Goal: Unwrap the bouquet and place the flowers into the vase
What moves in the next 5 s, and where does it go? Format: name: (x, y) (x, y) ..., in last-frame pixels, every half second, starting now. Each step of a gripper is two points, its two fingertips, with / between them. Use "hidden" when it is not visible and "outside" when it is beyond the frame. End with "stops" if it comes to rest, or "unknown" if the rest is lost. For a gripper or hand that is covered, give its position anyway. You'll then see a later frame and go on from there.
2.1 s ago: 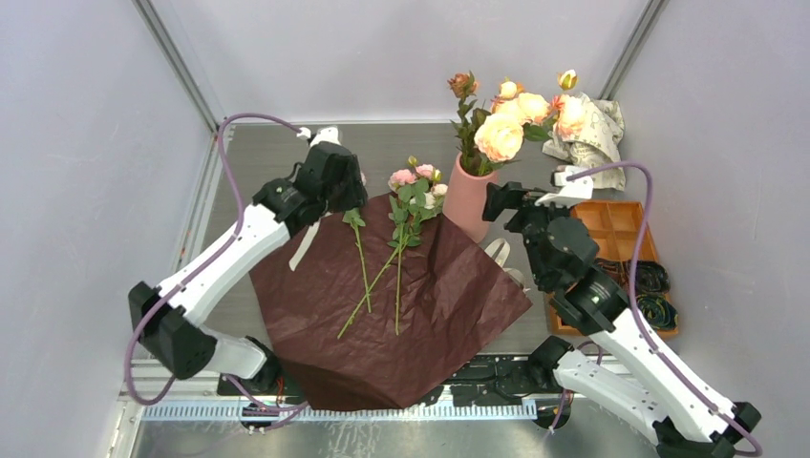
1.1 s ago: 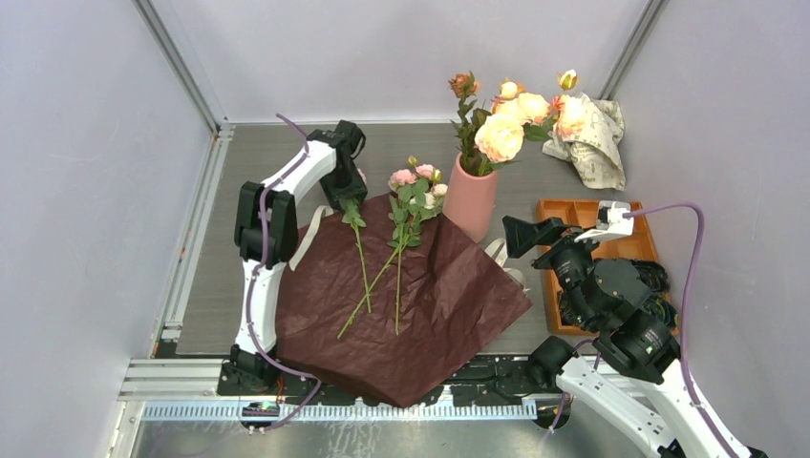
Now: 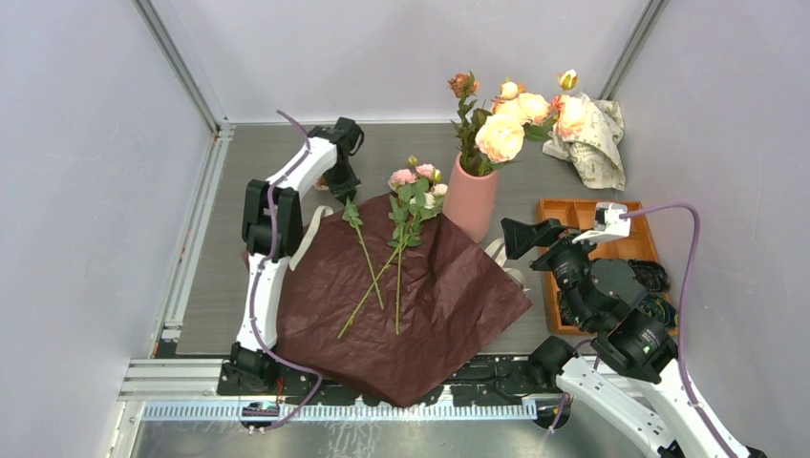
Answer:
pink rose stem: (354, 230) (362, 116) (394, 75) (439, 61) (452, 74) (465, 90) (471, 115) (468, 124) stops
robot's left gripper: (346, 202)/(347, 202) (362, 93)/(364, 92) (392, 35)/(394, 35) (440, 26)/(442, 26) (455, 49)/(457, 50) (478, 91)/(480, 91) (479, 125)/(485, 127) (460, 132)/(482, 138) (399, 132)/(423, 135) (301, 171)/(325, 169) (275, 191)/(298, 187)
robot's right gripper: (503, 218)/(538, 223) (498, 218)/(533, 223) (504, 218)/(539, 223) (513, 219)/(548, 225) (515, 221)/(550, 226) (513, 222)/(548, 228) (510, 224)/(545, 230) (499, 224)/(534, 229) (483, 224)/(518, 225) (393, 248)/(427, 234) (350, 265)/(383, 251)

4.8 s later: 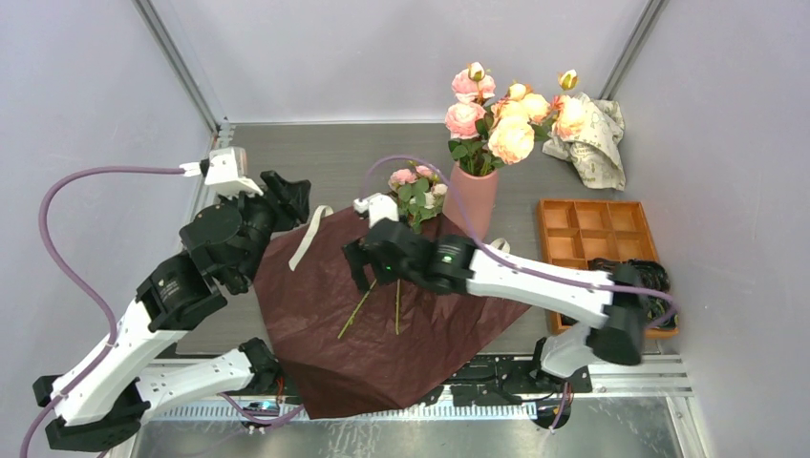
pink rose stem with bud: (406, 235) (406, 235) (406, 235) (405, 234) (397, 239) (385, 207) (400, 146) (516, 86) (509, 69) (505, 59) (495, 72)
robot's left gripper: (283, 184)/(306, 180) (276, 197)/(299, 193) (279, 202)/(302, 198) (279, 202)/(302, 198) (279, 204)/(301, 200) (276, 206)/(298, 202) (273, 208)/(295, 203) (281, 207)/(302, 203) (291, 205)/(312, 202) stops
robot's right gripper: (356, 273)/(391, 255) (363, 238)/(393, 231) (387, 227)/(412, 222) (392, 219)/(406, 217) (395, 221)/(397, 221) (368, 201)/(371, 200) (374, 154)/(378, 152) (482, 94)/(487, 93) (496, 61)/(501, 61) (493, 39)/(498, 38) (471, 73)/(476, 73)

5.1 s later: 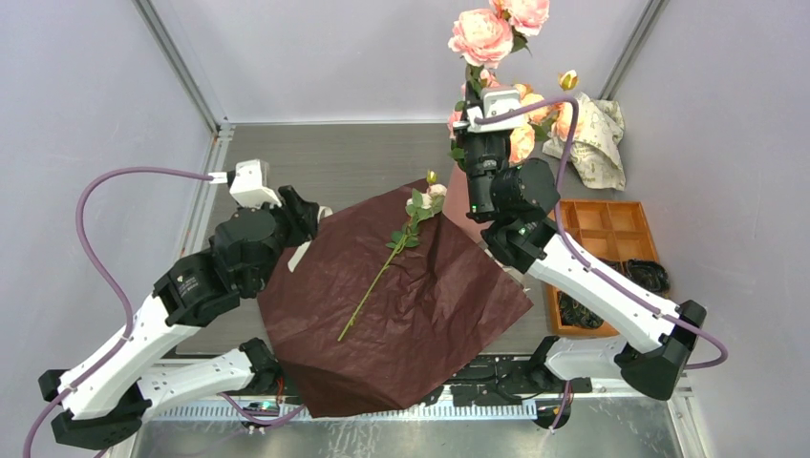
pink rose stem with bud: (492, 76) (504, 99) (489, 120) (479, 136) (476, 143) stops
white rose stem: (399, 249) (399, 249) (399, 249) (399, 249) (399, 249) (399, 249) (399, 249) (399, 249) (399, 249) (397, 248) (390, 224)
robot's left gripper: (295, 206)/(315, 203) (303, 206)/(323, 203) (307, 204)/(327, 202) (312, 206)/(333, 203) (319, 206)/(339, 204) (335, 209)/(356, 208) (393, 215)/(414, 219) (408, 228)/(424, 238) (403, 221)/(418, 230) (407, 233)/(415, 238) (399, 228)/(401, 229)
robot's right gripper: (470, 81)/(475, 81) (485, 103)/(489, 103) (472, 131)/(476, 131) (469, 152)/(472, 151) (455, 167)/(490, 165) (463, 172)/(503, 171) (499, 171)/(536, 168) (518, 188)/(553, 184) (523, 194)/(557, 189) stops

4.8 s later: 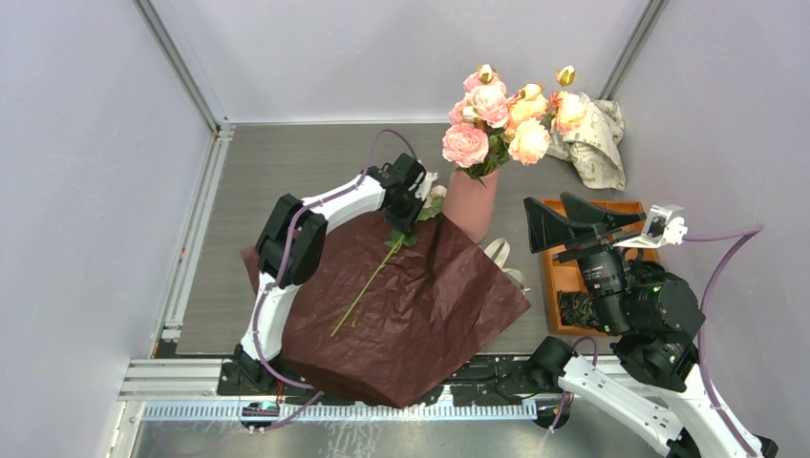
white rose stem: (395, 247) (380, 176) (361, 101) (375, 78) (458, 89) (540, 101) (552, 92) (533, 84) (515, 95) (504, 111) (495, 127)
robot's left gripper: (406, 232)/(408, 233) (384, 188)/(386, 189) (357, 86)/(360, 88) (404, 51)/(405, 56) (483, 55)/(485, 59) (549, 101)/(552, 106) (545, 86)/(548, 91) (529, 72)/(532, 77) (506, 83)/(510, 87) (496, 110)/(499, 113) (493, 129)/(497, 131)
robot's right gripper: (524, 195)/(558, 190) (513, 193)/(547, 189) (509, 193)/(542, 189) (513, 191)/(548, 186) (561, 197)/(596, 191) (564, 196)/(605, 190) (562, 195)/(604, 189) (556, 193)/(597, 188) (549, 193)/(590, 187) (545, 193)/(586, 187) (537, 193)/(578, 187)

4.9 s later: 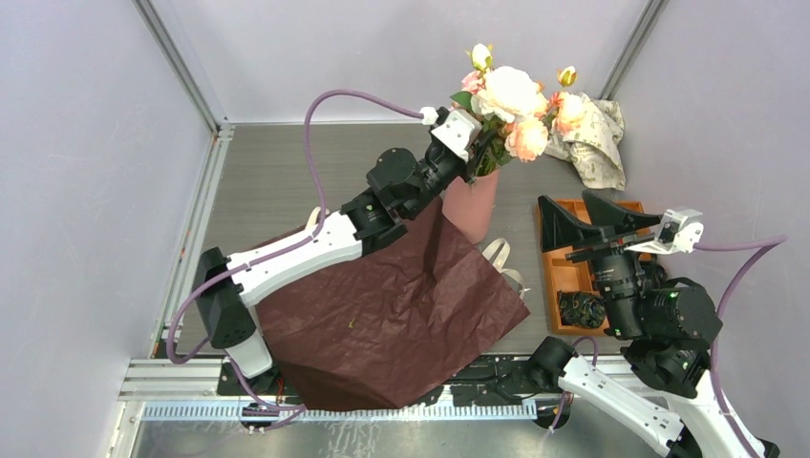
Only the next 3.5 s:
white rose stem: (495, 124) (496, 144) (496, 152) stops
robot's left gripper: (492, 126)/(496, 129) (490, 149)/(493, 152) (476, 155)/(493, 165) (460, 156)/(484, 169) (348, 123)/(386, 130) (197, 104)/(242, 94) (142, 145)/(184, 130) (149, 147)/(191, 133)
robot's right gripper: (538, 192)/(579, 187) (533, 192)/(574, 187) (532, 192)/(573, 187) (526, 189)/(568, 185) (541, 152)/(588, 168) (572, 109)/(622, 138) (579, 105)/(630, 137) (614, 114)/(661, 152)

